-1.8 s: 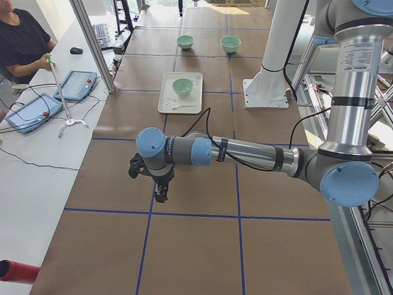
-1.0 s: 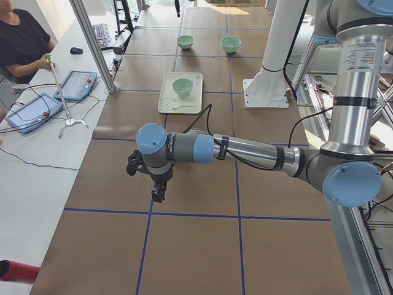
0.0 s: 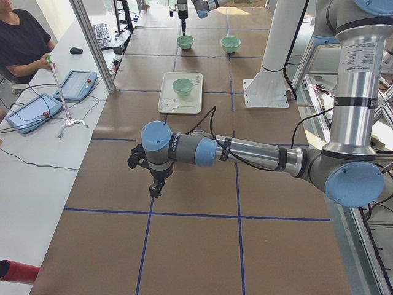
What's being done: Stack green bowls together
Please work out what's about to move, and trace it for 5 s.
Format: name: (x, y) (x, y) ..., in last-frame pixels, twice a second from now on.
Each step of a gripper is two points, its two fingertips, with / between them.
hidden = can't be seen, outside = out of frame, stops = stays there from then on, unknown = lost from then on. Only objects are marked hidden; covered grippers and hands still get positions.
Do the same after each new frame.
green bowl: (185, 42) (185, 42) (183, 44) (179, 54) (181, 74) (182, 80) (182, 82) stops
robot's left gripper: (159, 194)/(169, 174) (159, 193)/(169, 174) (159, 193)/(169, 173) (158, 191)/(169, 171) (158, 188)/(168, 169) (158, 187)/(168, 168) (158, 187)/(168, 168) (160, 185)/(170, 165) (167, 173)/(172, 155) (171, 165)/(174, 150) (172, 166)/(175, 153)
robot's right gripper: (185, 40)/(186, 36) (187, 43)/(187, 41) (184, 42)/(185, 42) (183, 56)/(183, 56) (185, 76)/(186, 76) (186, 80)/(186, 79) (186, 81)/(186, 81) (184, 81)/(187, 79) (176, 60)/(182, 57) (177, 50)/(181, 48) (177, 50)/(182, 47)

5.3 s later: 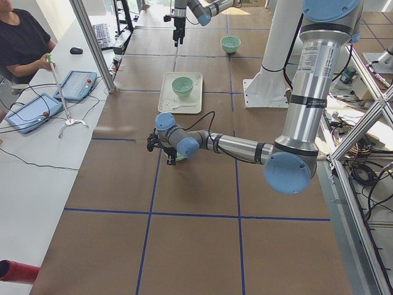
green bowl: (178, 151) (174, 125) (170, 100) (175, 91) (180, 82) stops
robot's left gripper: (173, 165)/(175, 156) (175, 152)/(175, 151) (171, 109)/(171, 108) (181, 90)/(180, 90) (183, 88)/(183, 88) (182, 89)/(182, 89) (181, 92)/(181, 86) (174, 93)/(175, 79) (163, 122)/(169, 109) (145, 172)/(158, 158) (153, 194)/(164, 175)
robot's right gripper: (177, 50)/(182, 48) (177, 49)/(181, 46) (176, 43)/(179, 40) (175, 41)/(179, 38) (175, 41)/(179, 38) (175, 41)/(179, 38) (176, 41)/(179, 38) (174, 36)/(178, 33) (176, 23)/(177, 19) (179, 12)/(179, 7) (182, 14)/(180, 10)

